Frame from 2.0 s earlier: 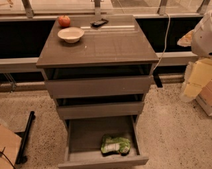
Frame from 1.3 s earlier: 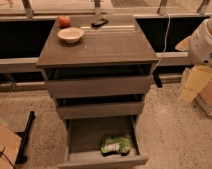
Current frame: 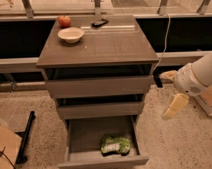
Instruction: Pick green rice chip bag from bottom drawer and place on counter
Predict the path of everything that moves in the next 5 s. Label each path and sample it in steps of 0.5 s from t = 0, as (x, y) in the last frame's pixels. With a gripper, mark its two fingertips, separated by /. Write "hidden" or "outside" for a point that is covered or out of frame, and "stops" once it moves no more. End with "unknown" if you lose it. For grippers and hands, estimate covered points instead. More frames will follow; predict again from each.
robot gripper: (165, 118)/(160, 76) (164, 119)/(160, 77) (156, 126)/(156, 85) (146, 135)/(147, 99) (142, 139)/(144, 106) (137, 142)/(140, 110) (128, 146)/(133, 119) (126, 149)/(133, 121) (122, 149)/(130, 124) (118, 149)/(127, 128) (116, 151)/(124, 132)

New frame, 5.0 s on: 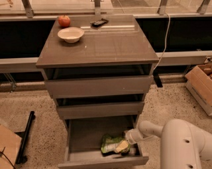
green rice chip bag: (115, 145) (115, 145) (115, 145) (113, 146) (113, 146) (114, 143) (117, 138) (123, 131) (130, 122) (136, 84) (140, 58)
robot gripper: (116, 151)/(124, 132) (116, 151)/(124, 133) (117, 151)/(125, 136) (118, 148)/(123, 139) (119, 148)/(123, 141) (120, 144)/(125, 138) (123, 140)/(128, 134) (132, 132)/(135, 124) (141, 122)/(142, 111) (148, 83)/(149, 71) (153, 58)/(154, 46)

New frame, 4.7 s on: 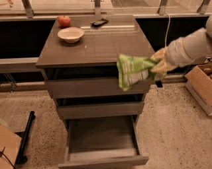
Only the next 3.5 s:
green rice chip bag: (138, 71) (141, 52) (141, 45) (140, 43) (133, 36) (125, 30) (119, 33) (115, 35)
robot gripper: (151, 70)/(152, 58) (153, 52)/(155, 40) (153, 46)/(155, 34) (152, 45)/(154, 33) (144, 39)/(148, 28) (136, 35)/(141, 24) (129, 38)/(134, 27) (123, 42)/(129, 28)

